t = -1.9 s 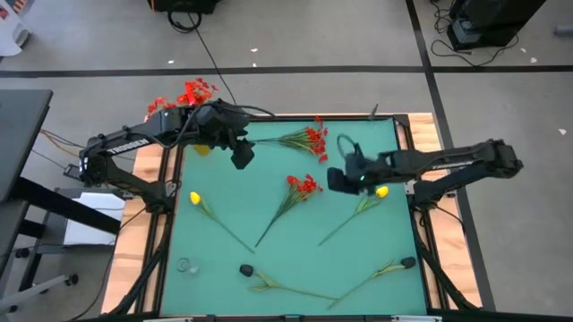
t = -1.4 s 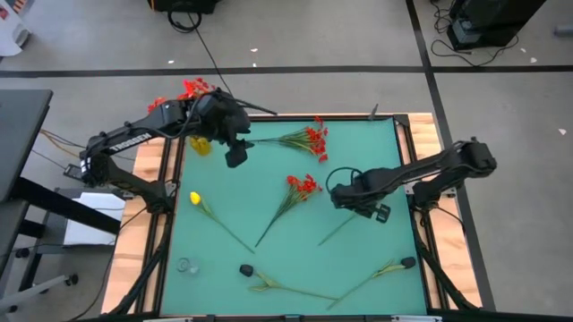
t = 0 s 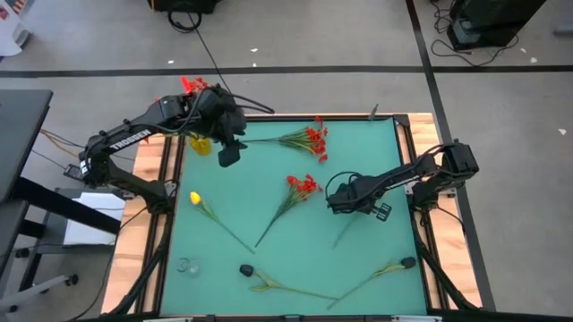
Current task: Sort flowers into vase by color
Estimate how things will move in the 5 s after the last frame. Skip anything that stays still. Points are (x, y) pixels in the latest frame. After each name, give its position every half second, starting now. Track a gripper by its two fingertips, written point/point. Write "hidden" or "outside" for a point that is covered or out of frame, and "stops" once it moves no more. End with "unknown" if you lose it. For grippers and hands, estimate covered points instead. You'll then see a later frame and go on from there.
yellow tulip: (360, 209) (338, 179) (325, 159) (312, 139) (301, 123) (296, 116) (261, 115) (226, 125) (215, 140) (209, 144) (200, 141)
robot's left gripper: (244, 135)/(246, 147) (249, 131)/(253, 140) (268, 130)/(272, 139) (300, 138)/(303, 150) (305, 139)/(307, 146) (300, 137)/(300, 137) (259, 126)/(260, 126) (231, 144)/(231, 145) (226, 159)/(226, 160) (220, 153)/(220, 153) (212, 155)/(212, 155)
robot's right gripper: (362, 204)/(363, 204) (338, 179)/(338, 179) (310, 136)/(311, 136) (299, 139)/(299, 139) (301, 134)/(301, 134) (302, 133)/(302, 130) (330, 148)/(332, 140) (352, 169)/(352, 164) (350, 174)/(350, 169) (346, 176)/(345, 171) (362, 171)/(361, 166)

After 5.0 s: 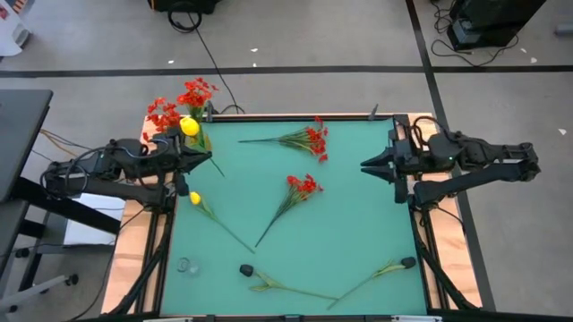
yellow tulip: (200, 141) (200, 141) (201, 133) (202, 125) (197, 114) (189, 104) (186, 110) (186, 125) (186, 131) (185, 134) (185, 136)
robot's left gripper: (212, 155)/(213, 155) (213, 155)/(213, 155) (208, 142)/(209, 143) (205, 130)/(206, 130) (196, 115)/(197, 116) (192, 112)/(192, 113) (186, 121)/(189, 122) (185, 123)/(196, 127) (176, 127)/(188, 133) (172, 111)/(184, 118) (205, 101)/(213, 110)

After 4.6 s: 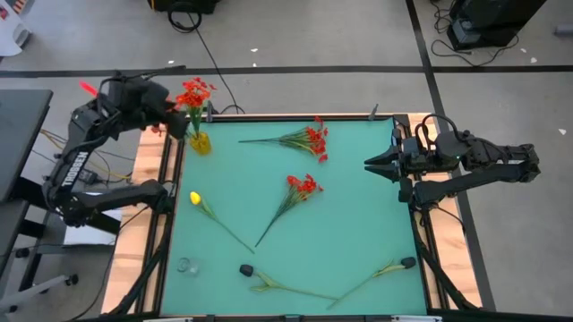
robot's left gripper: (176, 104)/(187, 112) (222, 109)/(229, 118) (243, 129)/(250, 136) (224, 166)/(234, 172) (214, 193)/(227, 194) (225, 216)/(238, 216) (225, 226)/(238, 224) (236, 236)/(249, 239) (225, 186)/(236, 192) (194, 193)/(207, 192) (210, 218)/(221, 213)
robot's right gripper: (364, 169)/(364, 164) (364, 169)/(364, 164) (364, 169)/(364, 164) (359, 163)/(358, 158) (358, 165)/(357, 161) (390, 140)/(390, 136) (377, 154)/(378, 152) (377, 154)/(379, 152) (377, 157)/(378, 155) (379, 160)/(380, 158) (379, 155)/(381, 153)

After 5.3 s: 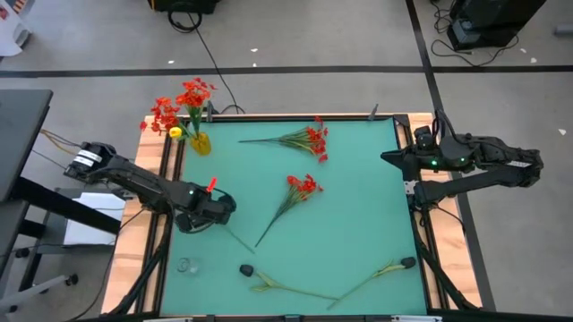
yellow tulip: (217, 219) (218, 220) (226, 208) (267, 175) (277, 166) (286, 157) (289, 155) (289, 155) (286, 155) (265, 145) (238, 133)
robot's left gripper: (209, 221)/(220, 216) (214, 221)/(220, 219) (231, 214)/(232, 214) (271, 176)/(271, 177) (287, 163)/(287, 164) (289, 162)/(290, 163) (289, 163)/(289, 164) (283, 162)/(285, 170) (287, 164)/(288, 171) (285, 156)/(285, 156) (241, 144)/(241, 144)
robot's right gripper: (379, 157)/(381, 156) (379, 159)/(380, 157) (366, 154)/(367, 152) (322, 158)/(324, 153) (295, 156)/(295, 148) (289, 158)/(288, 151) (279, 161)/(278, 158) (278, 160)/(278, 159) (276, 158)/(276, 157) (283, 151)/(284, 140) (325, 133)/(329, 123)

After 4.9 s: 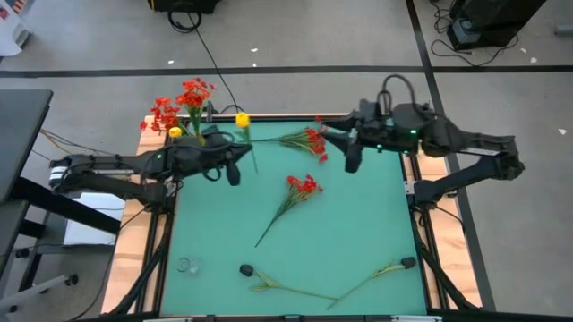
yellow tulip: (185, 137) (174, 134) (170, 131) (170, 132) (167, 130) (152, 118) (160, 129) (160, 141) (161, 148) stops
yellow tulip: (248, 138) (198, 115) (192, 106) (198, 118) (205, 131) stops
robot's left gripper: (251, 147)/(251, 147) (201, 115)/(201, 115) (192, 110)/(192, 110) (192, 117)/(196, 117) (188, 123)/(204, 128) (179, 113)/(195, 120) (215, 130)/(226, 139) (222, 138)/(227, 149) (160, 114)/(172, 116) (139, 116)/(151, 114) (159, 156)/(169, 155)
robot's right gripper: (320, 135)/(323, 124) (326, 133)/(330, 122) (320, 136)/(324, 125) (320, 133)/(325, 122) (319, 134)/(324, 125) (327, 149)/(333, 143) (327, 158)/(332, 152) (327, 159)/(333, 153) (327, 158)/(333, 152) (328, 161)/(333, 154) (342, 163)/(348, 155)

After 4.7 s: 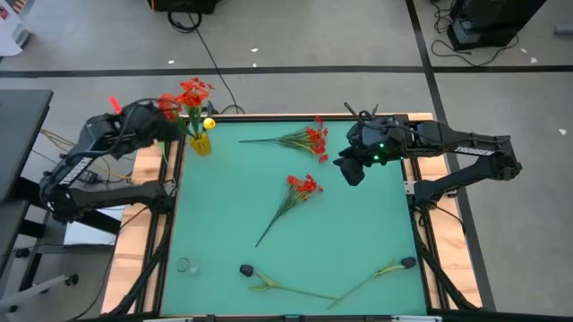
robot's left gripper: (151, 132)/(162, 130) (159, 168)/(170, 167) (166, 171)/(174, 170) (165, 170)/(174, 172) (164, 166)/(174, 169) (159, 163)/(172, 169) (161, 166)/(172, 172) (173, 178)/(180, 185) (179, 193)/(180, 201) (183, 184)/(179, 192) (189, 177)/(183, 182)
robot's right gripper: (334, 164)/(339, 156) (345, 162)/(350, 154) (346, 161)/(351, 153) (349, 163)/(354, 154) (351, 163)/(356, 155) (352, 161)/(357, 153) (353, 159)/(359, 151) (356, 155)/(363, 147) (354, 159)/(362, 153) (351, 176)/(358, 170) (345, 201)/(354, 195)

